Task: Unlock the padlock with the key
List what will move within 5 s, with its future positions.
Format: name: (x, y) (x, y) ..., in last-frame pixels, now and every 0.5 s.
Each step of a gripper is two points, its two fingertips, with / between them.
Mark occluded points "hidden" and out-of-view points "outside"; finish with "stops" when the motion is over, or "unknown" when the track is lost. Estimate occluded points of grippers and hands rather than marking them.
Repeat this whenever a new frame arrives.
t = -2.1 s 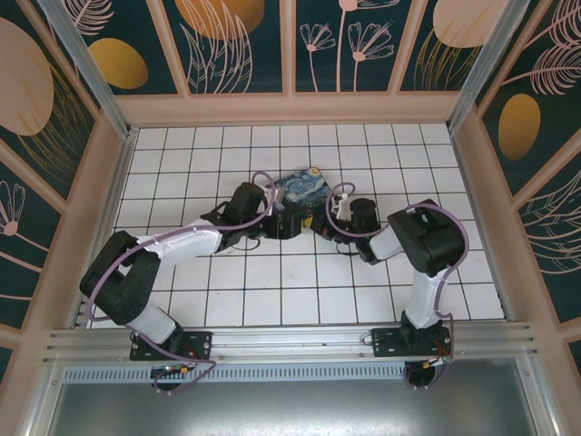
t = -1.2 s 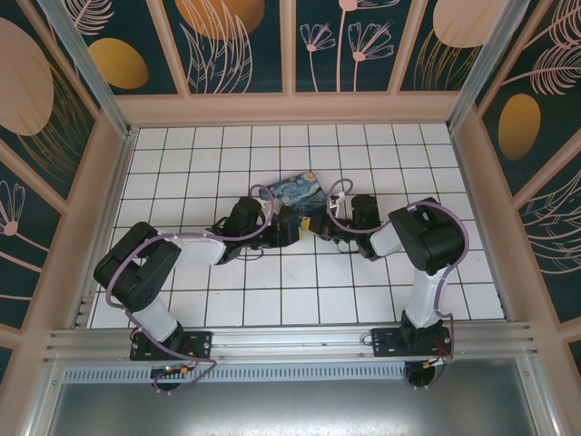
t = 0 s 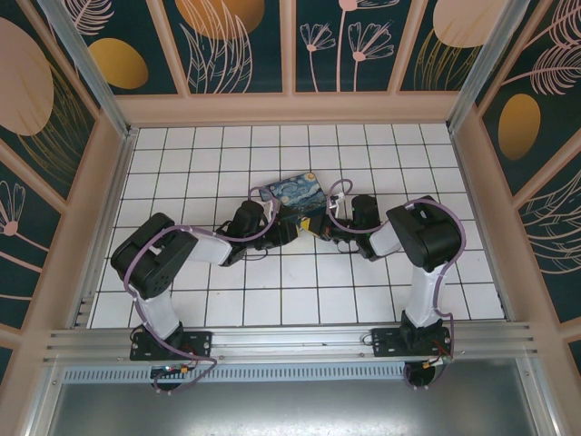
robot's left gripper: (293, 232)/(298, 231) (295, 232)/(297, 231) (294, 229)/(294, 229) (288, 227)/(289, 227) (282, 225)/(293, 229) (278, 221)/(292, 221) (285, 226)/(296, 224) (290, 226)/(294, 226) (287, 223)/(288, 223) (286, 222)/(287, 222) (278, 218)/(294, 223)

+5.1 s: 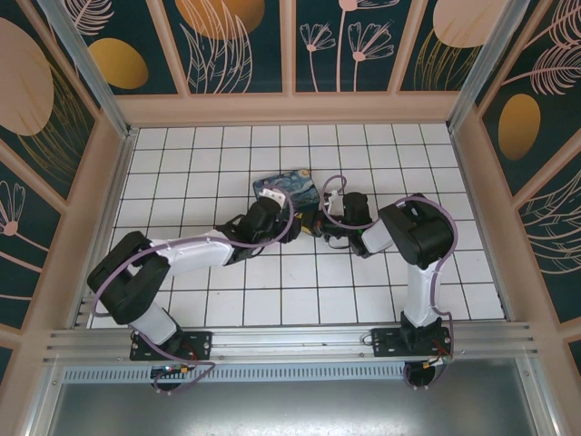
blue Starry Night tin box: (287, 193) (285, 202) (283, 211) (284, 211) (288, 206) stops
small blue padlock: (298, 220) (298, 223) (299, 226) (300, 226) (306, 220) (313, 221) (321, 225) (329, 231) (333, 236) stops
small key on a ring: (293, 226) (294, 231) (294, 235) (295, 236) (300, 230) (307, 230) (314, 232) (320, 237) stops
robot's left gripper: (276, 214)/(296, 220) (274, 192)/(296, 194) (266, 202)/(289, 203) (267, 200)/(287, 203) (273, 194)/(290, 198) (276, 190)/(292, 195) (276, 189)/(293, 195) (268, 187)/(295, 195) (264, 169)/(297, 175) (186, 136)/(227, 130) (142, 189)/(177, 176)
robot's right gripper: (295, 221)/(295, 221) (297, 228)/(297, 228) (300, 228)/(300, 229) (301, 228)/(302, 228) (308, 220)/(308, 220) (314, 212)/(314, 212) (319, 207)/(319, 207) (328, 234)/(329, 234) (337, 227)/(349, 235) (363, 164)/(388, 177) (392, 158)/(422, 171)

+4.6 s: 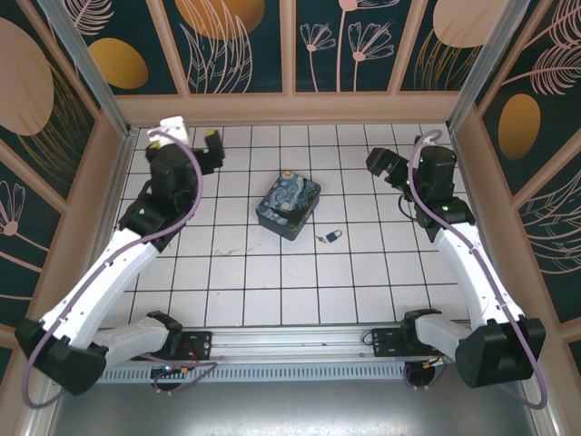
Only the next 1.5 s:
robot's left gripper: (167, 141)/(208, 133) (144, 199)/(178, 186) (145, 209)/(178, 198) (152, 199)/(184, 193)
robot's right gripper: (374, 155)/(400, 168) (392, 169)/(422, 181) (403, 199)/(433, 210) (395, 198)/(424, 204)

